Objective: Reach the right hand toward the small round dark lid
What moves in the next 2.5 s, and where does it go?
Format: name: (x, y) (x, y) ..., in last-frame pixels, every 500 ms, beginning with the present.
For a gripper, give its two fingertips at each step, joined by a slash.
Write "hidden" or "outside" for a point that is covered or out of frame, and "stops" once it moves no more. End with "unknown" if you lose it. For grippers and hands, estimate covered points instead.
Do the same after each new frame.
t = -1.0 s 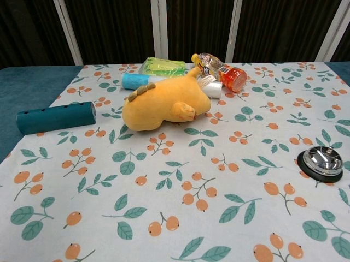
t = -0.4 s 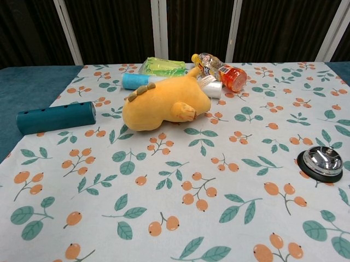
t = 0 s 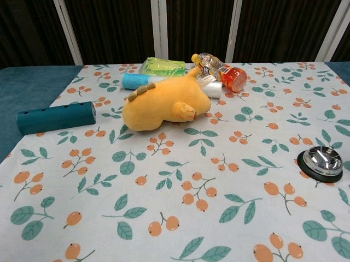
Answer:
orange-fingered gripper: outside outside (332, 133)/(335, 130) (331, 140)/(333, 138) (331, 149)/(333, 147) (331, 151)/(334, 149)

